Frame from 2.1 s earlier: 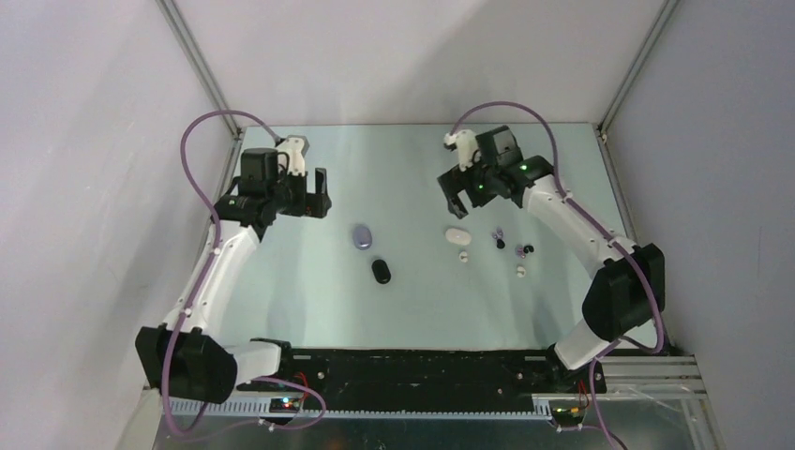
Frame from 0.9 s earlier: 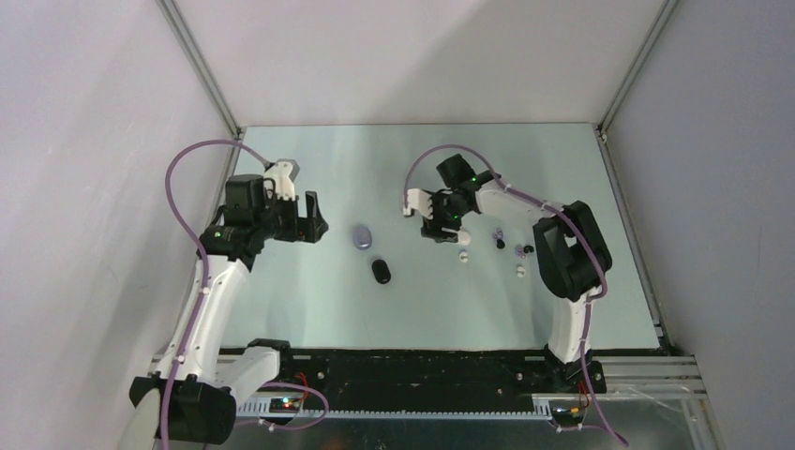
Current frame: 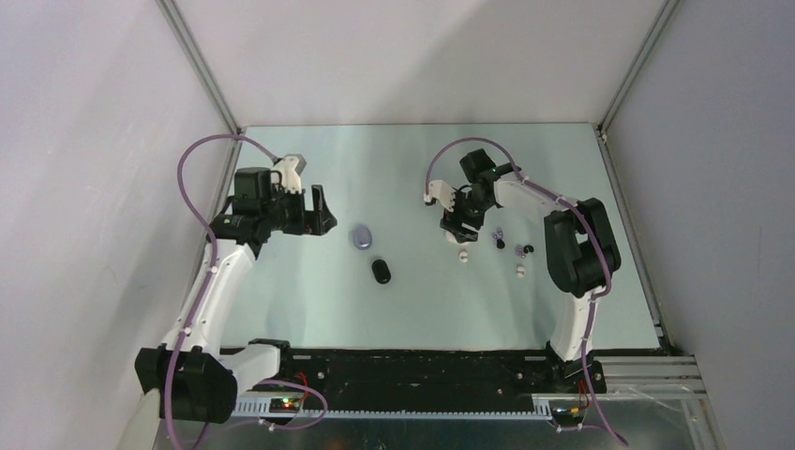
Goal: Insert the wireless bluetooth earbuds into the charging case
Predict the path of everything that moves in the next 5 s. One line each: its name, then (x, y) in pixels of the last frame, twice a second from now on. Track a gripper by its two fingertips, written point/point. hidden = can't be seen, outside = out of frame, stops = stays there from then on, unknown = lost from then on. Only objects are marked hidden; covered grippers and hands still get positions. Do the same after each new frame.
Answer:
white charging case: (458, 236) (457, 236) (434, 194) (410, 155) (402, 149) (399, 156) (392, 175) (389, 181) stops
robot's left gripper: (307, 218)/(335, 220) (310, 215)/(337, 216) (339, 177)/(363, 185) (385, 139)/(398, 156) (397, 146)/(405, 158) (403, 153)/(405, 156) (391, 179)/(392, 184) (388, 180)/(389, 185) (388, 184)/(389, 189) (387, 177)/(389, 193) (389, 181)/(391, 196)
robot's right gripper: (459, 241)/(462, 220) (463, 243)/(465, 228) (445, 195)/(449, 180) (414, 165)/(420, 148) (405, 162)/(412, 145) (404, 180)/(418, 143) (409, 186)/(415, 154) (396, 199)/(398, 174) (390, 193)/(392, 179) stops

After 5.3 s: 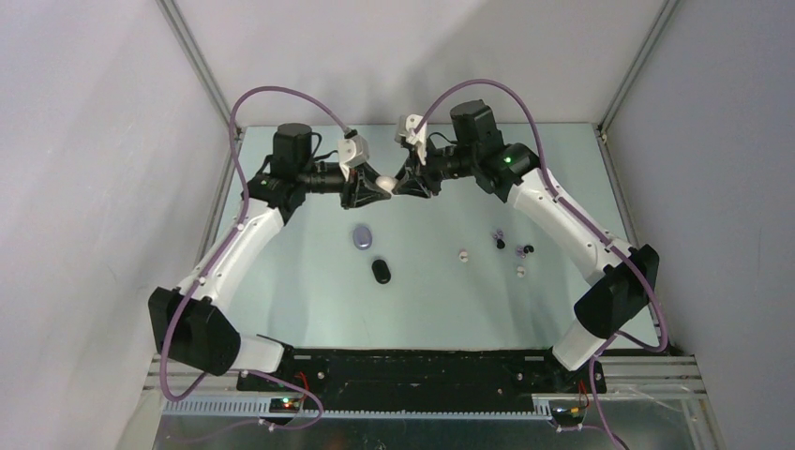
robot's left gripper: (390, 186)/(392, 194) (391, 184)/(393, 191) (393, 184)/(394, 189) (393, 183)/(394, 188) (393, 180)/(394, 185) (391, 181)/(392, 187) (391, 185)/(392, 191) (392, 180)/(393, 185) (393, 180)/(394, 183) (380, 182)/(383, 185) (373, 184)/(376, 186)
robot's right gripper: (393, 189)/(394, 181) (393, 188)/(394, 179) (398, 182)/(403, 166) (409, 167)/(416, 152) (405, 186)/(412, 160) (397, 185)/(403, 162) (401, 175)/(409, 154) (401, 175)/(410, 153) (438, 177)/(445, 156) (449, 234)/(453, 228) (491, 251)/(498, 249)

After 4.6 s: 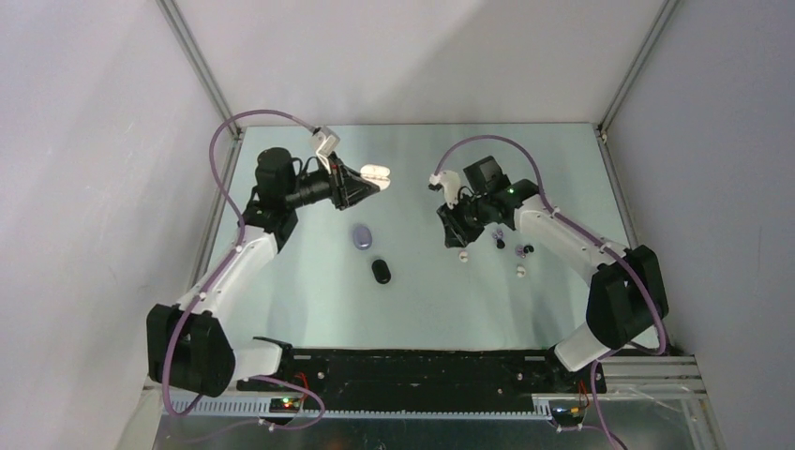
white charging case: (375, 177) (371, 178) (370, 181) (362, 177) (359, 175) (359, 175) (359, 175) (364, 176) (378, 180) stops
white earbud: (463, 256) (463, 256) (463, 256) (463, 256) (463, 256) (465, 255) (465, 252) (458, 233) (432, 186) (402, 184) (391, 185)
robot's left gripper: (376, 183)/(378, 186) (373, 184)/(375, 186) (371, 188)/(374, 191) (363, 183)/(366, 186) (360, 182)/(363, 184) (360, 181)/(363, 184) (360, 181)/(363, 183) (360, 180)/(364, 183) (379, 185)/(381, 189) (385, 185)/(385, 190) (386, 187)/(386, 193)
robot's right gripper: (448, 244)/(452, 239) (506, 255)/(514, 254) (470, 246)/(476, 244) (451, 259)/(456, 257) (454, 258)/(460, 254) (456, 256)/(463, 253) (460, 251)/(465, 249) (467, 247)/(467, 247) (431, 183)/(431, 183) (401, 184)/(401, 184) (392, 184)/(392, 184)

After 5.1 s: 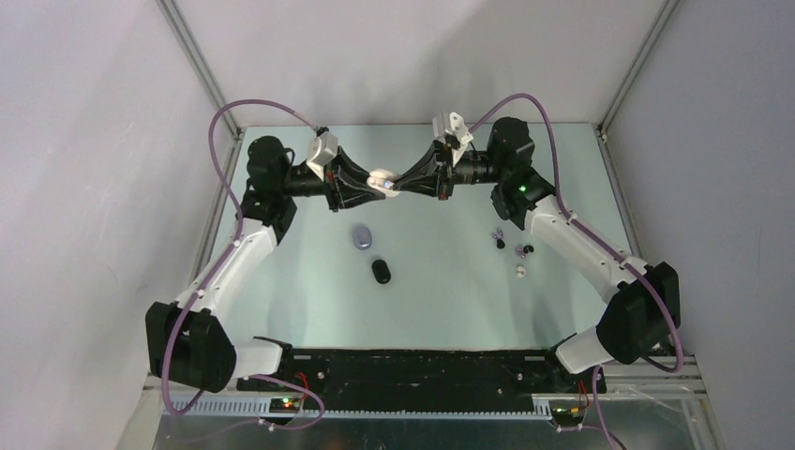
white charging case: (384, 183) (384, 184) (384, 185) (384, 186) (385, 187) (386, 185) (385, 184) (384, 185) (381, 194) stops
white earbud: (390, 185) (391, 184) (390, 186) (391, 188) (391, 190) (392, 188) (392, 188) (390, 189) (387, 197) stops
robot's left gripper: (386, 187)/(386, 193) (386, 189)/(386, 194) (386, 189)/(386, 195) (386, 190)/(386, 195) (387, 191)/(387, 197) (387, 189)/(387, 195) (387, 186)/(387, 192) (384, 189)/(385, 195) (381, 197)/(382, 202) (378, 200)/(379, 205) (377, 202)/(378, 208)
robot's right gripper: (392, 184)/(392, 184) (394, 182)/(394, 182) (393, 187)/(393, 187) (393, 188)/(393, 188) (394, 192)/(394, 192) (406, 196)/(405, 186) (476, 223)/(478, 217) (528, 265)/(529, 264) (523, 269)/(526, 269) (517, 290)/(517, 284) (523, 283)/(522, 277)

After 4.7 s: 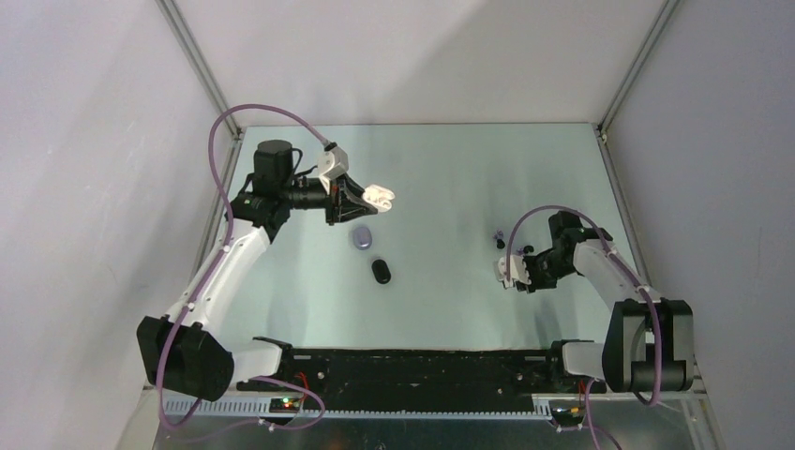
white earbud: hidden hidden hidden hidden (477, 251) (477, 251) (477, 251) (477, 251) (477, 251) (476, 253) (463, 229)
robot's right gripper: (521, 287)/(520, 281) (522, 279)/(520, 274) (518, 275)/(518, 273) (483, 256)/(484, 256) (470, 251)/(470, 250) (467, 243)/(468, 242) (476, 229)/(478, 227) (483, 249)/(486, 247) (481, 251)/(484, 249) (474, 253)/(476, 252) (467, 230)/(467, 229)

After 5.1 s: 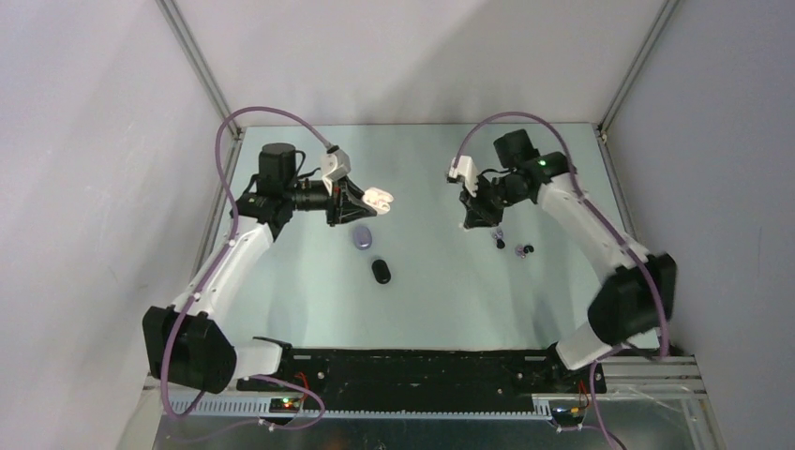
white charging case: (378, 200) (387, 201) (393, 205) (394, 208) (394, 207) (394, 204) (395, 201) (395, 195) (390, 185) (386, 174) (388, 190)
white earbud: (384, 204) (392, 205) (397, 209) (399, 211) (399, 210) (399, 209) hidden (400, 199) (395, 187) (390, 175) (393, 191)
white earbud: (462, 226) (423, 213) (396, 202) (392, 203) (391, 203) (390, 202) (390, 199) (390, 193) (385, 182) (381, 171) (384, 188)
robot's left gripper: (376, 205)/(377, 210) (395, 201)/(395, 207) (394, 206)/(394, 212) (393, 208)/(393, 214) (394, 208)/(394, 214) (394, 206)/(395, 212) (396, 203)/(396, 209) (396, 202)/(396, 208) (399, 192)/(400, 196) (386, 175)/(389, 178) (386, 203)/(387, 208)
robot's right gripper: (465, 226)/(465, 225) (419, 215)/(419, 215) (399, 201)/(399, 201) (393, 200)/(393, 200) (391, 201)/(391, 200) (392, 202)/(392, 201) (404, 210)/(404, 196) (408, 218)/(411, 178) (395, 221)/(400, 182) (414, 208)/(426, 170) (415, 205)/(424, 174)

